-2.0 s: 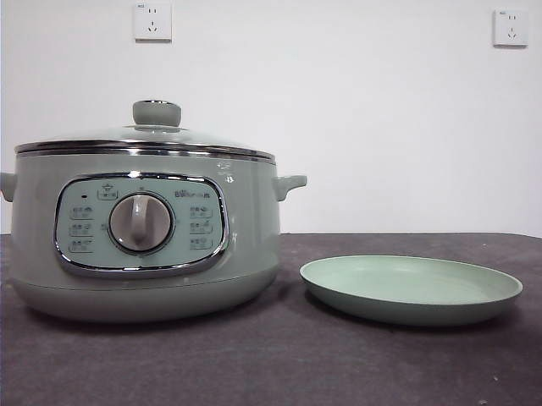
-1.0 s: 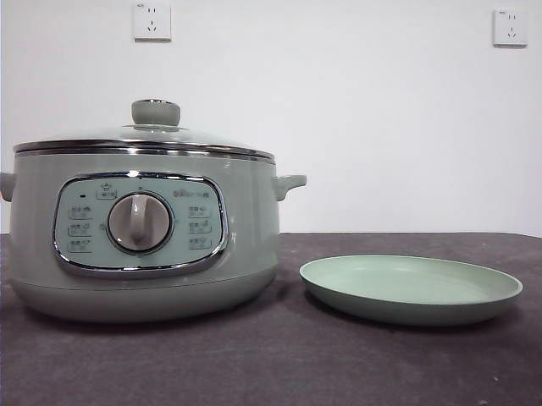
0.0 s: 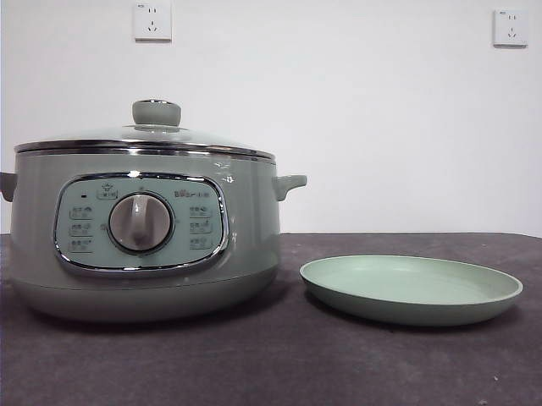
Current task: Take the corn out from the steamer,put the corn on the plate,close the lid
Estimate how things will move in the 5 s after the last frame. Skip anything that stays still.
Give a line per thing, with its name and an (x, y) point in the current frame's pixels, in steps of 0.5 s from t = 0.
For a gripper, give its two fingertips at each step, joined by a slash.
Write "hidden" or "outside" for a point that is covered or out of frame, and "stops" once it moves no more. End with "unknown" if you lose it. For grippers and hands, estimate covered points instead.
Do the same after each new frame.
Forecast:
glass steamer lid: (147, 136) (147, 136) (147, 136) (147, 136) (147, 136) (147, 136) (137, 109) (97, 12) hidden hidden hidden
left gripper: outside outside (69, 21)/(117, 2) (123, 73)/(177, 48) (135, 122)/(193, 107) (141, 123)/(180, 119) (141, 122)/(180, 118) outside outside outside outside
right gripper: outside (504, 0)/(523, 16) (510, 0)/(528, 33) (511, 0)/(529, 35) (513, 0)/(532, 38) (513, 0)/(533, 38) (483, 0)/(507, 35) (340, 12)/(388, 49) (189, 78)/(254, 119) (144, 185)/(196, 202) (203, 183)/(239, 184)

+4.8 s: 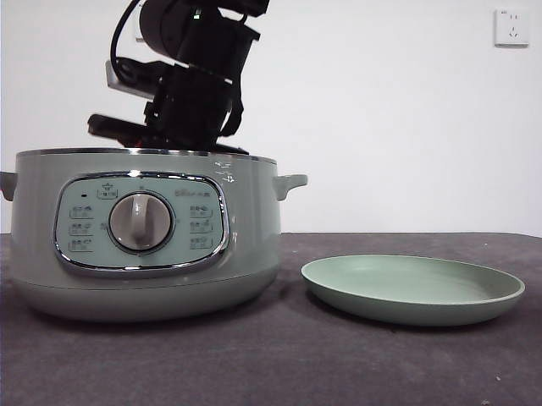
glass steamer lid: hidden (75, 3) (83, 4) (85, 4) (97, 23) (120, 70) (147, 130) (150, 137) stops
yellow corn cob: hidden (390, 85) (414, 200) (419, 264) (419, 275) stops
left gripper: outside outside outside outside outside outside (141, 112)/(181, 111) (145, 124)/(184, 121) (124, 104)/(182, 91) outside outside
right gripper: (132, 225)/(169, 231) (326, 112)/(360, 103) (392, 203)/(423, 192) (397, 266)/(426, 256) (390, 225)/(428, 220) (395, 145)/(440, 147) (420, 76)/(466, 84) (437, 77)/(484, 84) (442, 77)/(490, 84) outside outside

